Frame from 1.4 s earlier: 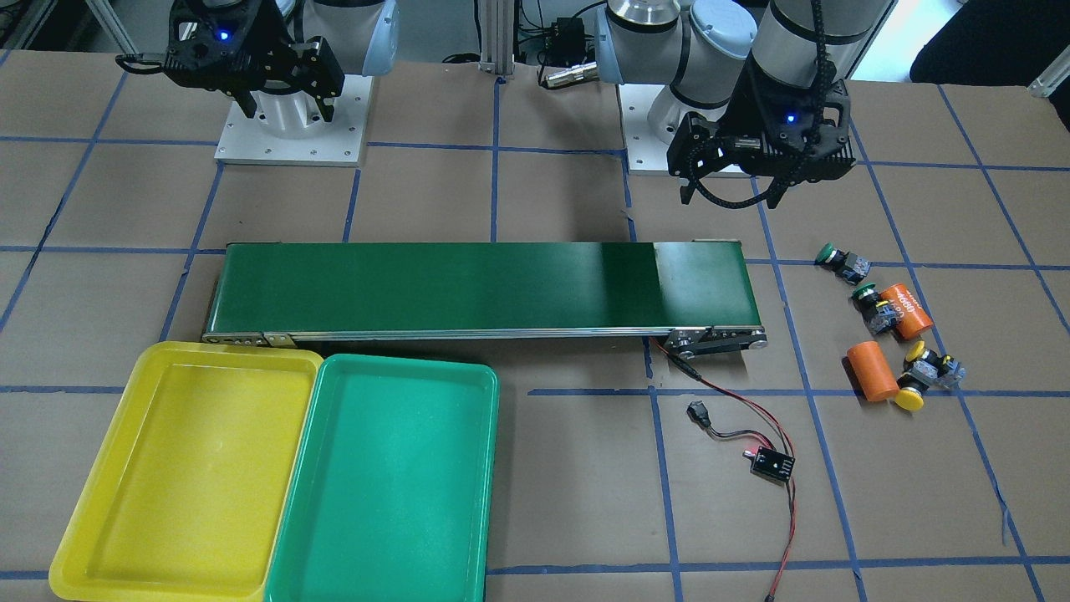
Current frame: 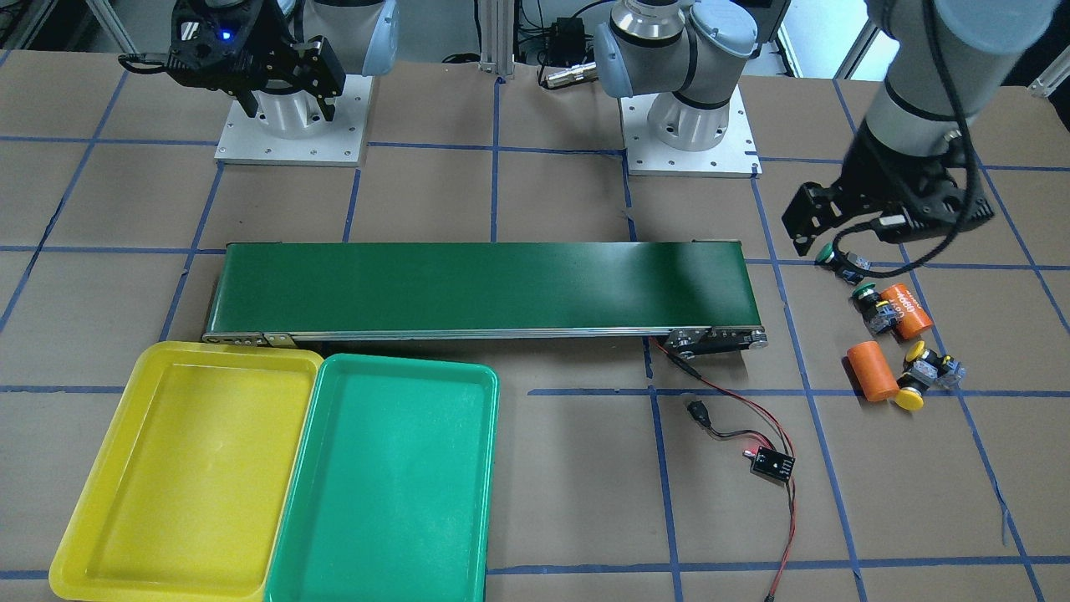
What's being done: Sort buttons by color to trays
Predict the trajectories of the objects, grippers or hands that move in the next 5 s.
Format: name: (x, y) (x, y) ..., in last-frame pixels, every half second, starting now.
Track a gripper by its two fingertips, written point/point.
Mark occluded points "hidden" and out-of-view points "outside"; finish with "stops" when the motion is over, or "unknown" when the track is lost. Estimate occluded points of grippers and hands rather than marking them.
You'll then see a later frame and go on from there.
plain orange cylinder: (871, 370) (871, 370) (871, 370) (871, 371) (871, 373) (817, 337) (761, 300) (707, 266) (689, 270) (671, 273) (659, 275)
robot's left gripper: (875, 238)/(802, 251) (923, 305)/(862, 315) (895, 339)/(842, 345) (887, 359)/(836, 362) (872, 360)/(841, 361) (852, 343)/(820, 338) (809, 298)/(777, 283) (729, 275)/(712, 249) (700, 273)/(689, 246) (722, 290)/(702, 248) (831, 323)/(785, 280)

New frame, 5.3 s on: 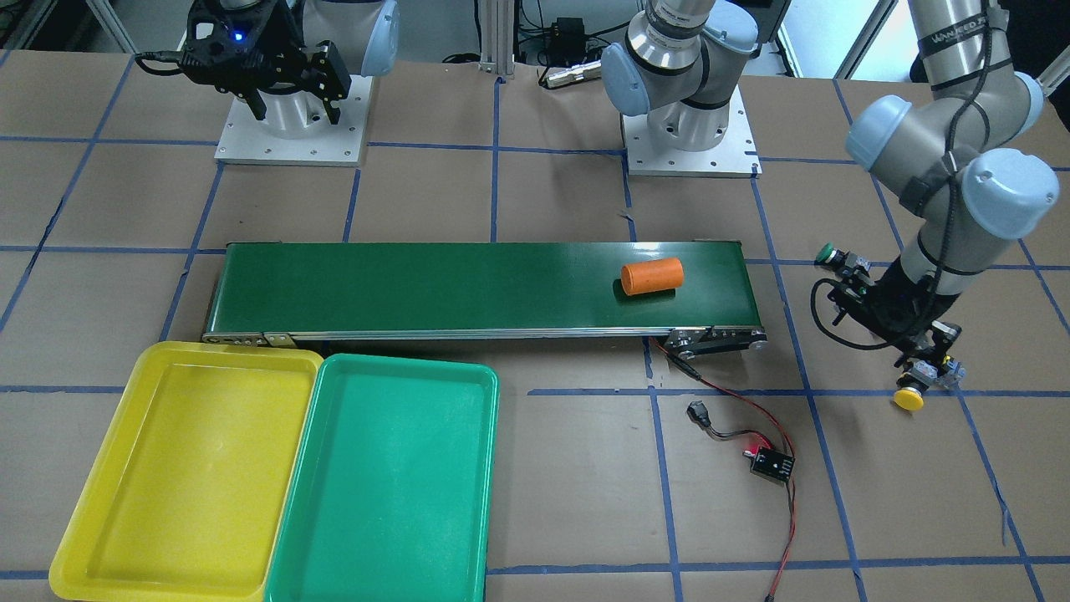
plain orange cylinder: (652, 276) (640, 276) (627, 276) (617, 277) (606, 278) (593, 278) (581, 278) (570, 278) (559, 278) (548, 278) (536, 278)
yellow-capped push button: (915, 386) (915, 386) (906, 380) (876, 355) (845, 330) (784, 309) (722, 288) (678, 274) (668, 274) (656, 274) (645, 274)
robot's left gripper: (895, 362)/(839, 324) (951, 400)/(891, 371) (924, 391)/(879, 368) (902, 376)/(878, 362) (852, 338)/(829, 320) (762, 297)/(744, 276) (706, 282)/(693, 259) (762, 306)/(723, 264) (856, 299)/(807, 265) (925, 323)/(869, 295) (986, 371)/(931, 333)
robot's right gripper: (333, 122)/(265, 118) (334, 122)/(266, 118) (334, 123)/(267, 118) (333, 123)/(265, 118) (333, 123)/(265, 118) (334, 123)/(267, 119) (336, 125)/(269, 120) (334, 130)/(270, 119) (326, 143)/(276, 116) (334, 149)/(299, 113) (336, 156)/(307, 117)

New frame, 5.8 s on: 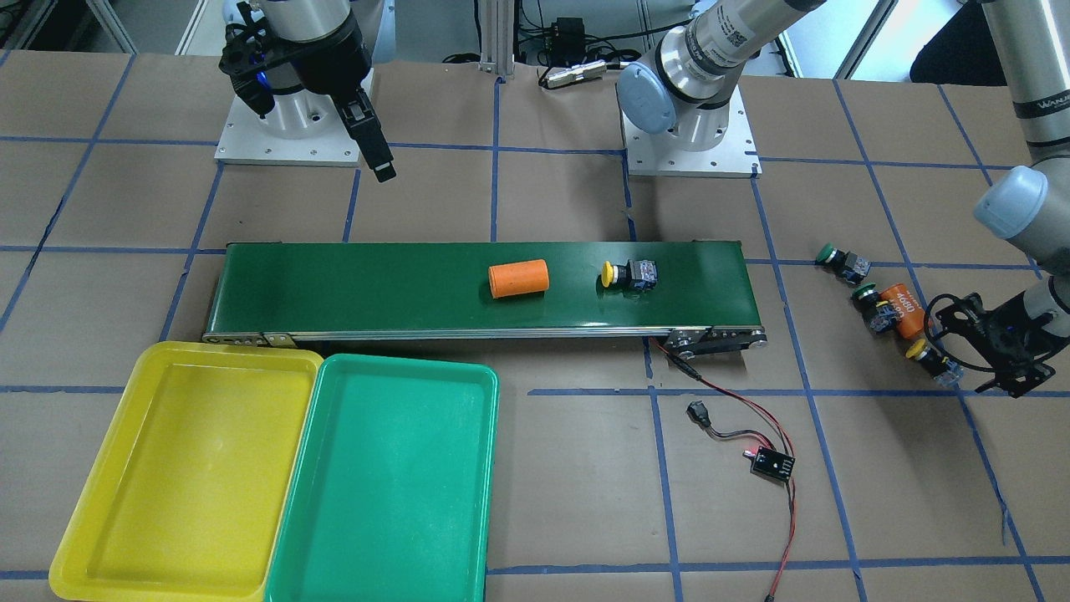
plain orange cylinder: (518, 278) (506, 279) (493, 279) (482, 279) (470, 279) (459, 279) (447, 279) (434, 279) (421, 279) (409, 279) (396, 280)
yellow-capped push button: (629, 274) (616, 274) (604, 275) (593, 275) (582, 276) (571, 276) (559, 276) (548, 276) (535, 276) (523, 276) (511, 277)
yellow-capped push button: (935, 361) (935, 363) (933, 364) (928, 363) (912, 352) (885, 331) (830, 305) (747, 274) (699, 268) (661, 268) (649, 268)
robot's left gripper: (976, 388)/(933, 343) (963, 389)/(924, 344) (950, 389)/(920, 353) (943, 384)/(922, 360) (941, 383)/(921, 358) (916, 371)/(897, 344) (853, 321)/(830, 297) (775, 288)/(747, 269) (706, 271)/(679, 257) (727, 276)/(680, 256) (830, 282)/(773, 272)
robot's right gripper: (387, 178)/(365, 133) (403, 192)/(379, 144) (382, 200)/(359, 150) (352, 207)/(332, 155) (350, 206)/(330, 154) (351, 203)/(330, 151) (353, 200)/(331, 148) (351, 203)/(330, 150) (358, 206)/(338, 154) (382, 218)/(363, 167) (435, 248)/(413, 198)

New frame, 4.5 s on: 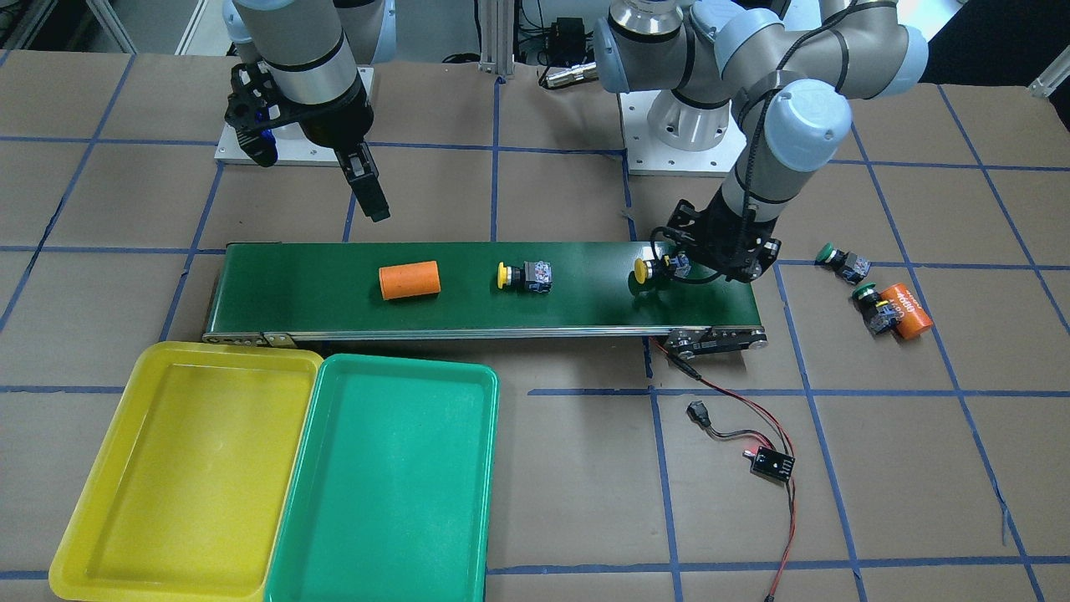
plain orange cylinder: (410, 279) (397, 280) (384, 281) (369, 281) (357, 281) (344, 281) (331, 281) (318, 281) (303, 280) (288, 279) (275, 279)
yellow-capped push button: (523, 276) (512, 277) (500, 277) (487, 278) (475, 278) (464, 280) (435, 289) (391, 305) (325, 345) (267, 392) (267, 409)
yellow-capped push button: (662, 268) (650, 268) (637, 268) (626, 268) (614, 268) (601, 269) (589, 269) (576, 269) (564, 269) (551, 269) (539, 269)
green-capped push button: (843, 263) (843, 263) (843, 263) (843, 263) (843, 263) (841, 264) (836, 268) (827, 276) (786, 284) (726, 289) (694, 283)
robot's left gripper: (722, 275)/(677, 255) (825, 282)/(768, 271) (867, 264)/(818, 267) (847, 251)/(807, 259) (848, 258)/(811, 268) (847, 262)/(817, 269) (848, 264)/(829, 267) (849, 278)/(826, 277) (797, 288)/(772, 280) (727, 302)/(711, 282) (673, 291)/(668, 269)
robot's right gripper: (381, 216)/(361, 165) (433, 247)/(410, 197) (461, 267)/(441, 218) (472, 283)/(454, 233) (474, 296)/(458, 245) (473, 296)/(458, 252) (465, 291)/(457, 268) (438, 295)/(431, 273) (339, 348)/(330, 325) (273, 396)/(263, 372) (253, 404)/(241, 381)

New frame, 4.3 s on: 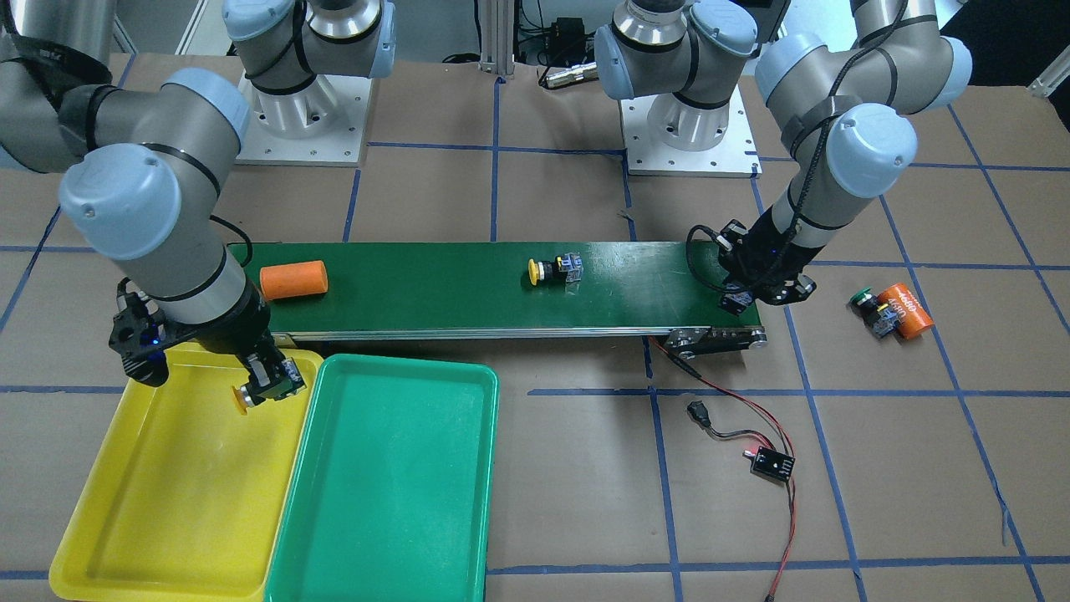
plain orange cylinder: (293, 279) (279, 279) (266, 279) (253, 279) (242, 279) (227, 279) (205, 278) (174, 271) (143, 263) (132, 259) (131, 257)
yellow-capped push button: (267, 386) (267, 403) (266, 420) (266, 435) stops
yellow-capped push button: (555, 269) (543, 269) (531, 269) (518, 269) (506, 271) (493, 270) (481, 269) (470, 269) (459, 269) (446, 270) (433, 270)
green-capped push button: (737, 291) (705, 285) (672, 279) (643, 274) (632, 273) (619, 273) (606, 273) (595, 273) (584, 274) (573, 274) (561, 273)
robot's left gripper: (751, 298)/(731, 282) (688, 297)/(680, 275) (658, 281)/(654, 259) (687, 304)/(672, 256) (803, 327)/(765, 281) (893, 322)/(842, 288) (930, 327)/(875, 300) (935, 319)/(885, 288) (928, 319)/(880, 286) (929, 323)/(882, 290) (933, 331)/(885, 298)
robot's right gripper: (292, 385)/(282, 362) (254, 404)/(244, 380) (257, 408)/(237, 371) (284, 397)/(253, 347) (301, 373)/(264, 328) (320, 289)/(284, 242) (362, 237)/(333, 193) (390, 247)/(361, 200) (419, 277)/(391, 230) (436, 281)/(407, 235) (438, 283)/(410, 236)

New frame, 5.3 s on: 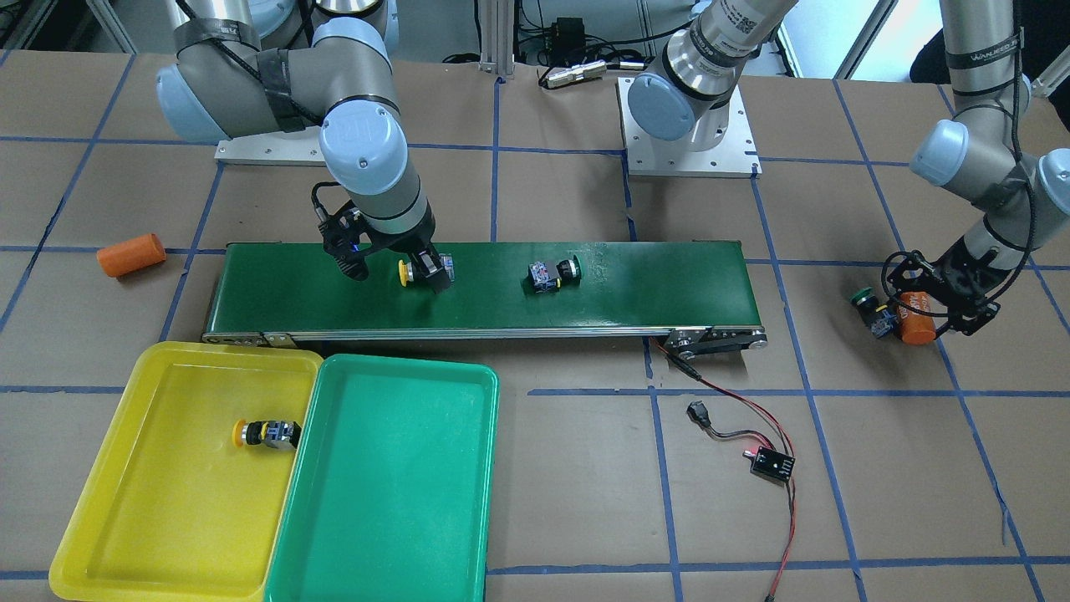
yellow-capped push button: (425, 271) (411, 274) (383, 285) (301, 330) (215, 384) (190, 414) (197, 423) (204, 432) stops
green-capped push button: (553, 273) (544, 273) (533, 273) (520, 273) (508, 273) (495, 273) (483, 273) (471, 274) (458, 274) (445, 274) (433, 274)
orange cylinder with white lettering: (915, 316) (916, 318) (908, 320) (836, 320) (724, 305) (656, 273) (648, 275) (640, 278) (629, 280) (617, 281) (605, 282)
robot's left gripper: (932, 336)/(887, 305) (919, 334)/(894, 316) (920, 339)/(894, 319) (852, 345)/(833, 317) (721, 329)/(714, 299) (661, 292)/(656, 264) (647, 276)/(641, 249) (700, 296)/(678, 253) (812, 304)/(773, 269) (877, 309)/(832, 289) (895, 313)/(850, 303)
robot's right gripper: (436, 281)/(409, 236) (427, 272)/(414, 255) (404, 285)/(390, 270) (311, 336)/(295, 320) (231, 389)/(212, 375) (203, 417)/(182, 405) (208, 421)/(176, 404) (221, 423)/(164, 393) (229, 388)/(173, 354) (281, 277)/(239, 231) (340, 249)/(308, 203)

